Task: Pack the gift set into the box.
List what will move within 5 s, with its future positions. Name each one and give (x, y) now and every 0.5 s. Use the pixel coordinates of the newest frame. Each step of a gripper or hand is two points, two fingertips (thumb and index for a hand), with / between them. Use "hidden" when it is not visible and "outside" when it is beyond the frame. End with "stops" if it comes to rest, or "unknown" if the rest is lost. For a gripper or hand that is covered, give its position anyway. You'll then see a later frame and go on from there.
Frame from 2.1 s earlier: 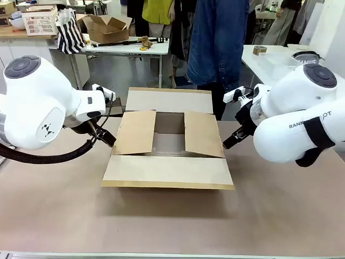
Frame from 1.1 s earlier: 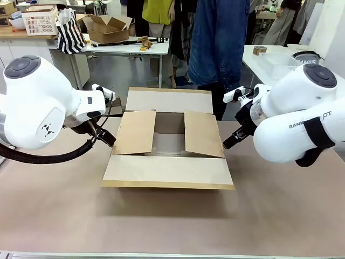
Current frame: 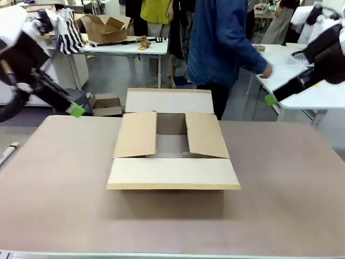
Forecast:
white pen with black cap: hidden hidden (301, 81) (301, 81) (301, 81) (301, 81) (301, 81) (301, 81) (301, 81) (301, 73) (298, 64)
yellow highlighter: (309, 85) hidden (310, 76) (300, 72) (281, 66) (278, 69) stops
hand on the left: (271, 74)/(267, 78) (312, 77)/(315, 80) (311, 74)/(311, 78) (301, 70)/(299, 73) (285, 63)/(282, 66) (285, 64)/(282, 68) (286, 58)/(282, 62) (292, 60)/(289, 64) (305, 79)/(301, 82) (304, 71)/(300, 74) (300, 62)/(297, 65)
robot's left gripper: (81, 113)/(68, 95) (83, 112)/(73, 98) outside/(10, 89) outside/(15, 94) outside/(10, 93) (23, 68)/(30, 78) (120, 93)/(106, 86) (155, 121)/(136, 110) (151, 113)/(131, 103) (184, 121)/(155, 117) (169, 137)/(144, 127)
robot's right gripper: (292, 92)/(269, 102) (279, 102)/(262, 101) (344, 97)/outside (340, 101)/outside (344, 101)/outside stops

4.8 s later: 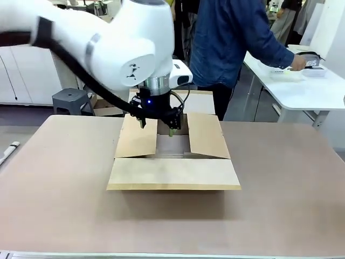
white digital clock: (314, 71) (314, 71) (314, 71) (314, 71) (314, 71) (314, 71) (314, 71) (314, 71) (314, 71) (314, 71) (312, 60)
white pen with black cap: (302, 67) (292, 58) (284, 65) (282, 70) (280, 72) stops
hand on the left: (304, 66)/(300, 70) (294, 54)/(291, 58) (290, 62)/(286, 65) (289, 64)/(286, 68) (287, 64)/(284, 69) (288, 60)/(281, 65) (301, 55)/(296, 59) (310, 59)/(310, 63) (316, 66)/(319, 68) (318, 68)/(323, 66) (319, 57)/(325, 54)
robot's left gripper: (173, 132)/(146, 125) (167, 139)/(143, 128) (159, 141)/(137, 128) (152, 141)/(130, 127) (147, 134)/(124, 118) (135, 127)/(110, 113) (125, 123)/(96, 113) (106, 118)/(75, 113) (99, 122)/(69, 123) (98, 127)/(75, 132) (102, 126)/(79, 129)
robot's right gripper: (344, 101)/outside (344, 101)/outside (344, 101)/outside (344, 101)/outside (344, 101)/outside (344, 101)/outside (344, 101)/outside (344, 101)/outside (344, 100)/outside (344, 100)/outside (335, 99)/(340, 72)

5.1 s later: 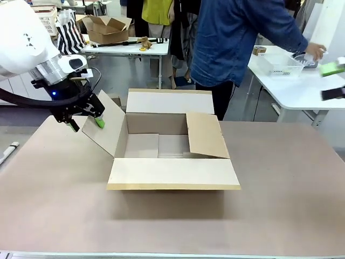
cardboard box: (172, 147) (172, 147) (172, 147) (172, 147) (172, 147) (172, 147) (176, 147) (180, 148) stops
hand on the left: (319, 54)/(325, 51) outside outside outside outside outside outside outside outside (318, 41)/(321, 43) outside
robot's right gripper: (317, 97)/(315, 74) (214, 110)/(190, 107) (209, 120)/(184, 127) (206, 130)/(178, 134) (204, 135)/(178, 139) (205, 139)/(181, 146) (223, 127)/(198, 137) (233, 119)/(207, 130) (256, 116)/(228, 127) (265, 116)/(236, 127) (261, 119)/(232, 125)

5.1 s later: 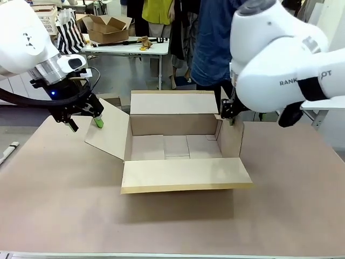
hand on the left: outside outside (281, 47)/(280, 52) (280, 51)/(277, 56) (279, 54)/(273, 59) (280, 55)/(274, 60) (281, 54)/(276, 58) (277, 54)/(272, 59) (247, 85)/(243, 89) (231, 100)/(225, 104) (234, 103)/(228, 107)
robot's right gripper: (261, 119)/(232, 123) (263, 125)/(236, 122) (267, 129)/(242, 124) (267, 129)/(242, 124) (273, 132)/(249, 122) stops

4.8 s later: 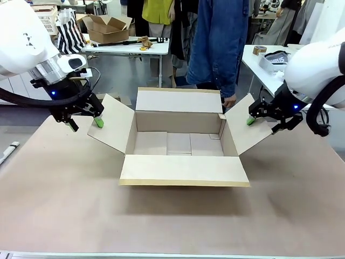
white plastic basket: (281, 65) (281, 65) (281, 65) (281, 65) (281, 65) (281, 65) (280, 63) (278, 57) (273, 52) (256, 58) (231, 62)
grey CAMPUS pencil pouch: (278, 59) (278, 59) (278, 59) (278, 59) (278, 59) (278, 59) hidden hidden (278, 46) (262, 52) (244, 58)
white digital clock: (280, 67) (280, 67) (280, 67) (280, 67) (280, 67) hidden hidden hidden (272, 56) (253, 60) (224, 63)
white pen with black cap: (280, 72) (280, 72) (280, 72) (280, 72) hidden hidden hidden hidden (268, 60) (243, 65) (210, 69)
yellow highlighter: (278, 71) (278, 71) (278, 71) (278, 71) hidden hidden hidden hidden (270, 58) (246, 64) (216, 67)
hand on the left: (233, 103)/(227, 107) (236, 102)/(230, 107) (238, 102)/(232, 106) (240, 101)/(235, 105) (270, 75)/(265, 80) (287, 67)/(284, 72) (292, 62)/(290, 67) (286, 54)/(283, 60) (273, 48)/(270, 54) (242, 50)/(241, 57) (203, 50)/(203, 57)
hand on the right: outside outside outside outside outside outside outside outside (272, 37)/(278, 38) (271, 42)/(277, 44) (257, 50)/(263, 54)

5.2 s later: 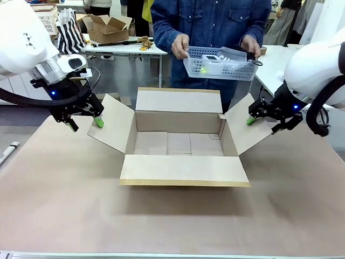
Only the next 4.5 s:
white plastic basket: (221, 64) (202, 79) (185, 94) (183, 112) (180, 130) (179, 140) stops
grey CAMPUS pencil pouch: (237, 60) (221, 74) (208, 89) (204, 109) (201, 129) (198, 140) stops
white digital clock: (212, 64) (194, 78) (178, 94) (176, 112) (173, 130) (172, 141) stops
white pen with black cap: (197, 70) (175, 83) (156, 98) (154, 116) (153, 134) (152, 145) stops
yellow highlighter: (203, 69) (182, 84) (164, 99) (162, 117) (161, 135) (160, 146) stops
hand on the left: (187, 49)/(187, 57) (165, 62)/(160, 68) (147, 76)/(138, 81) (147, 97)/(137, 103) (147, 117)/(136, 124) (150, 117)/(141, 124) (159, 85)/(156, 92) outside outside outside
hand on the right: (251, 53)/(257, 58) (238, 67)/(245, 74) (227, 83)/(234, 90) (222, 101)/(230, 109) (217, 120)/(225, 127) (219, 119)/(223, 126) (228, 90)/(225, 95) (230, 96)/(229, 101) (227, 108)/(229, 113) (228, 107)/(230, 111)

